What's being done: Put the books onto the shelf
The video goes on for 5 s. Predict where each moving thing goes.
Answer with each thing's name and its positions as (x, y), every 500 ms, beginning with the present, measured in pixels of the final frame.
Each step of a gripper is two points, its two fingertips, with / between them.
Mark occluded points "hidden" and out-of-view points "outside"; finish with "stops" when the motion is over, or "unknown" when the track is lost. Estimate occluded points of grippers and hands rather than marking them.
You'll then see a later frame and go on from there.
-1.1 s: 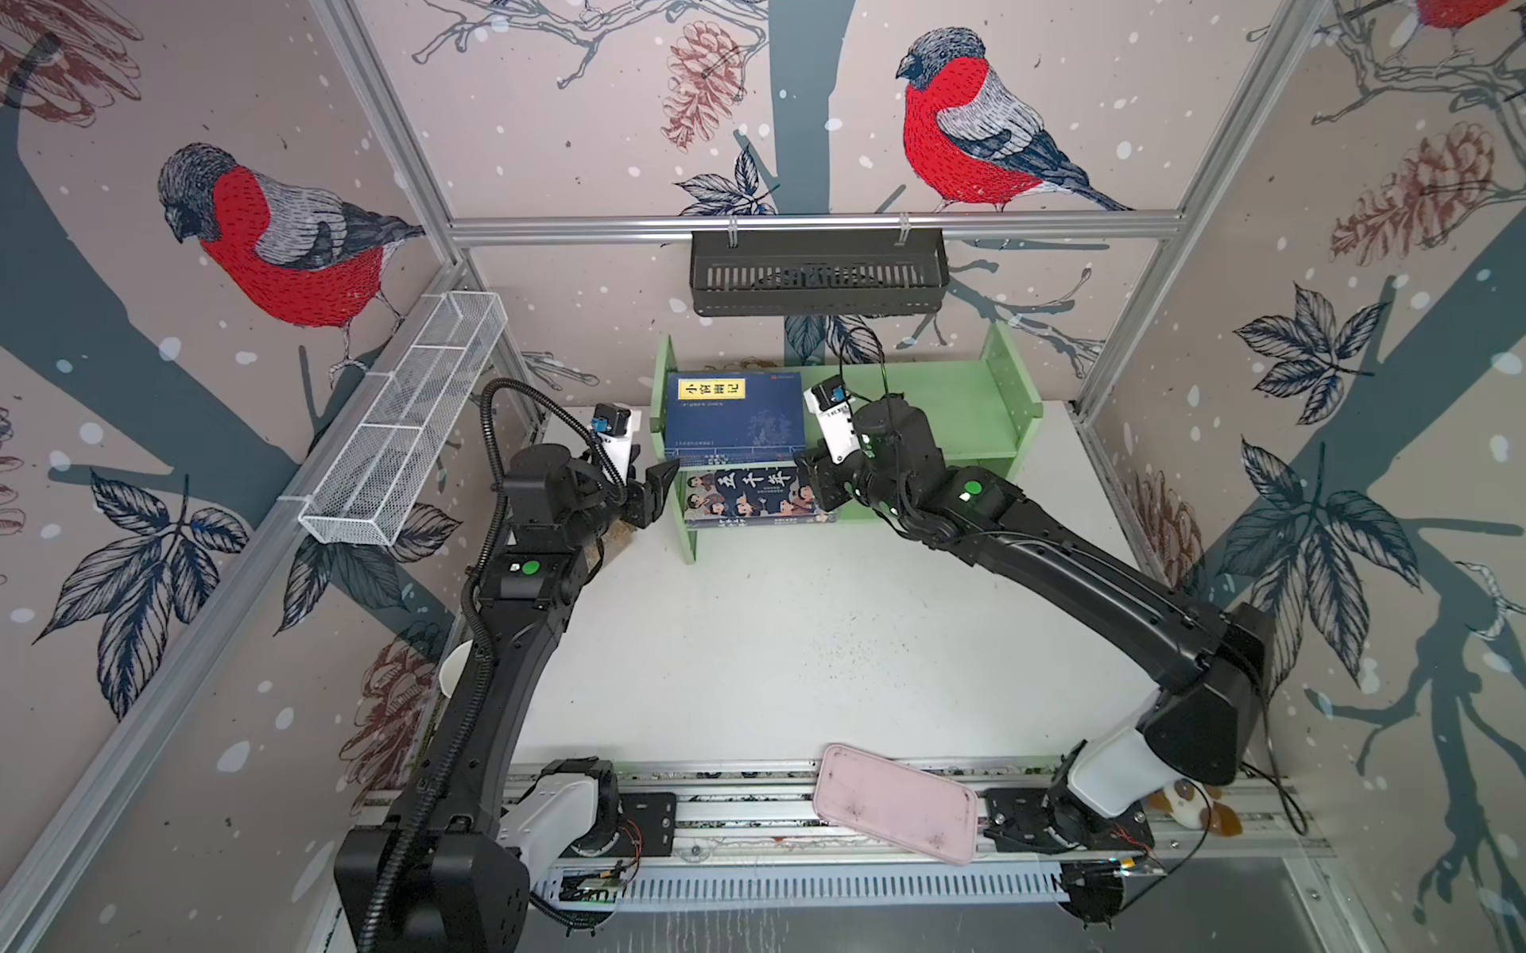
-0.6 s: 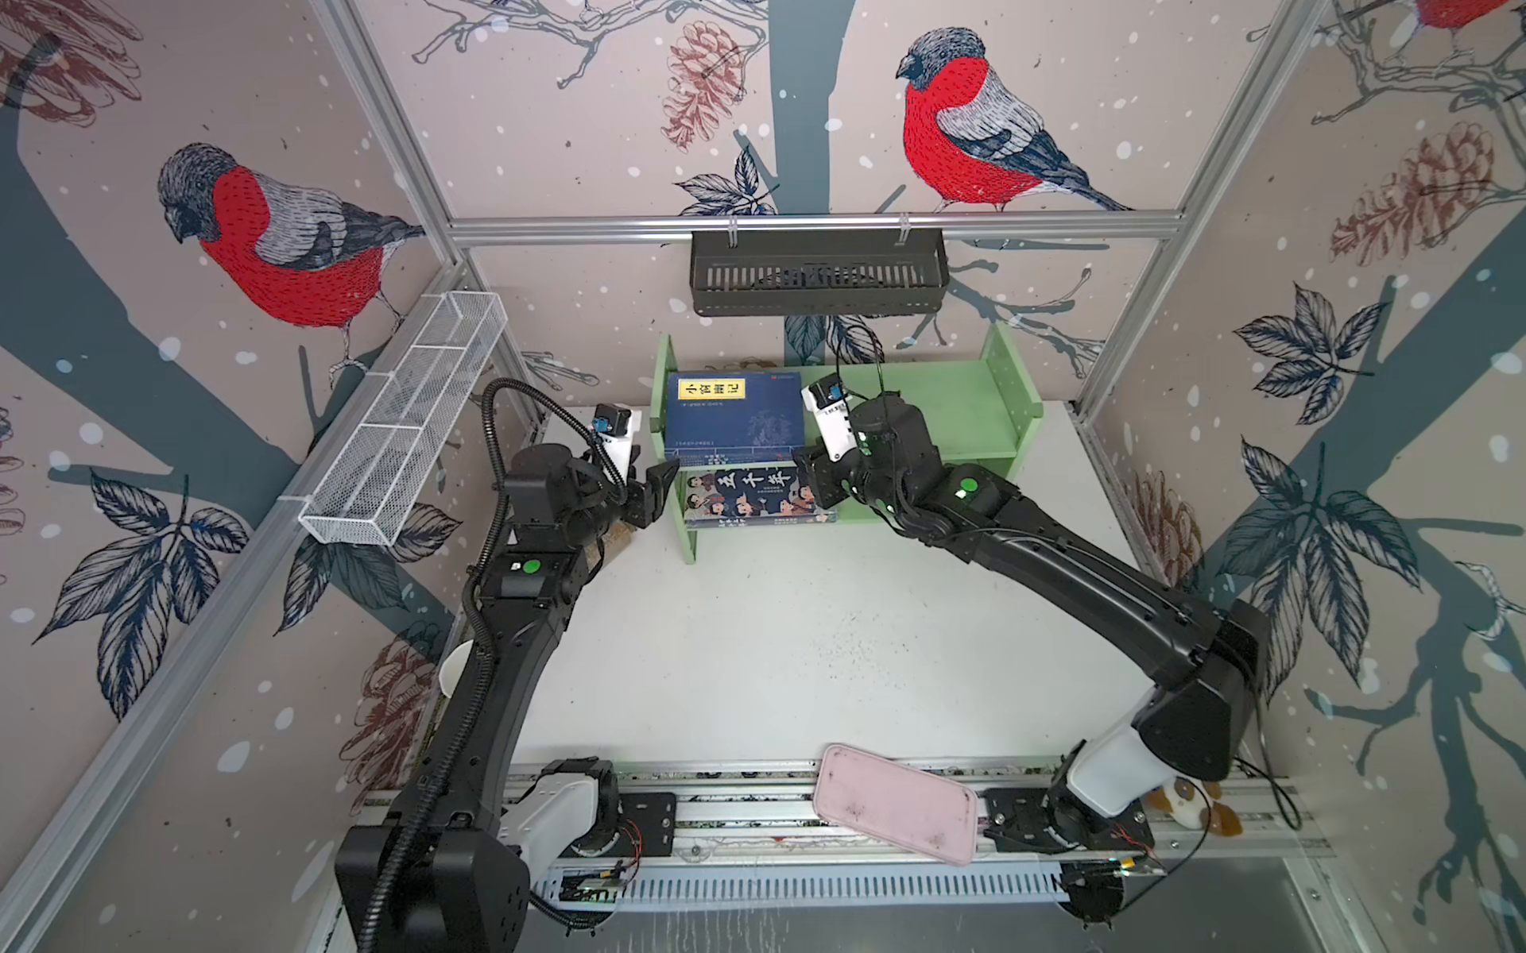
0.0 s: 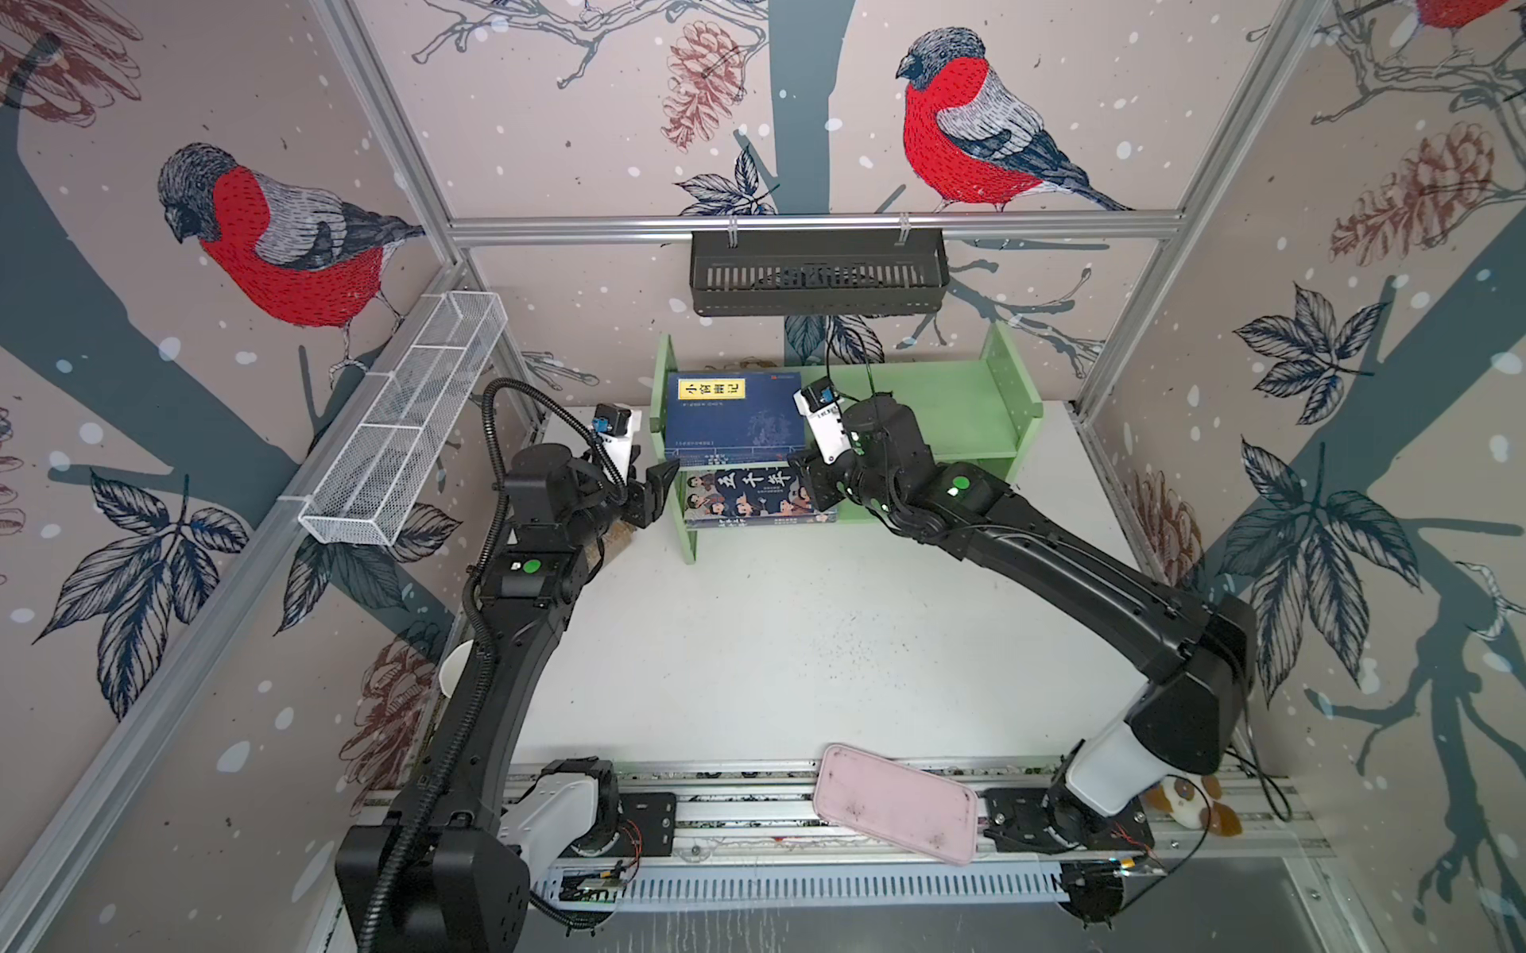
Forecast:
robot's left gripper: (641, 448)/(677, 462) (641, 447)/(677, 461) (639, 447)/(674, 459) (638, 445)/(672, 458) (621, 459)/(671, 474) (631, 493)/(678, 501) (649, 521)/(692, 532) (631, 556)/(674, 567) (639, 557)/(684, 573) (642, 543)/(685, 558) (645, 528)/(684, 540)
robot's right gripper: (789, 459)/(810, 447) (790, 458)/(811, 446) (789, 453)/(810, 441) (787, 454)/(808, 442) (829, 450)/(859, 435) (885, 481)/(917, 469) (905, 516)/(933, 510) (887, 550)/(911, 547) (868, 555)/(891, 552) (839, 554)/(863, 551) (833, 534)/(856, 532)

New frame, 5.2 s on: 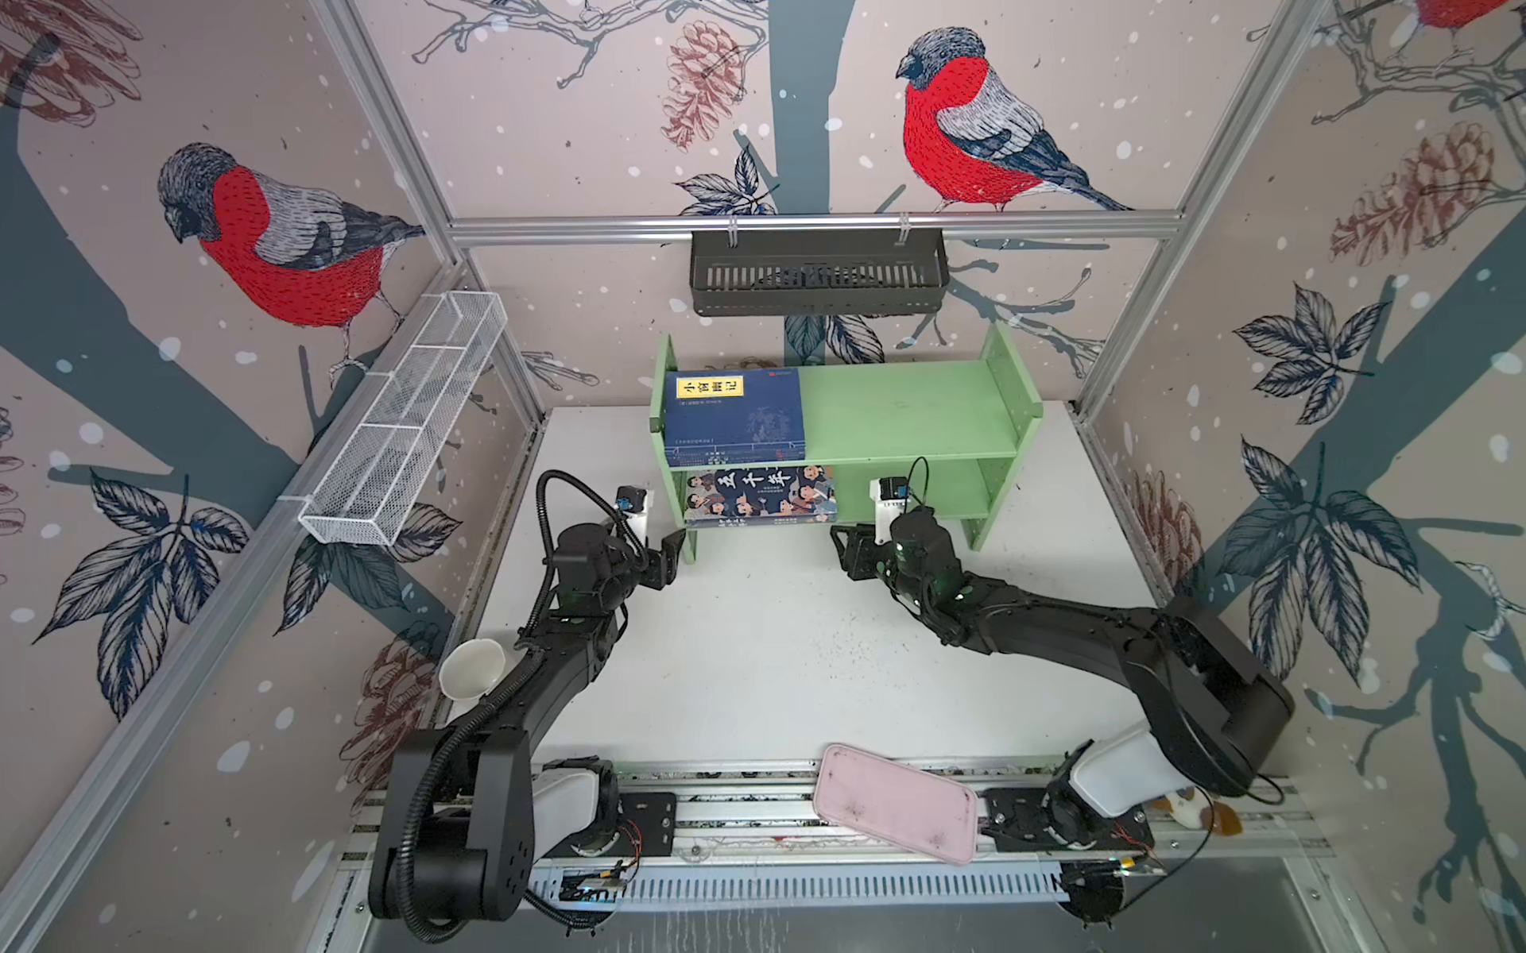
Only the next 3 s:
robot's left gripper: (647, 522)/(684, 532) (629, 526)/(678, 538) (599, 540)/(655, 545) (598, 554)/(650, 553) (579, 550)/(635, 546) (592, 558)/(646, 558) (594, 567)/(648, 567)
robot's right gripper: (833, 530)/(855, 528) (874, 532)/(904, 532) (964, 522)/(1020, 534) (1046, 534)/(1105, 563) (1054, 550)/(1113, 578) (1031, 536)/(1090, 556) (1024, 524)/(1084, 541)

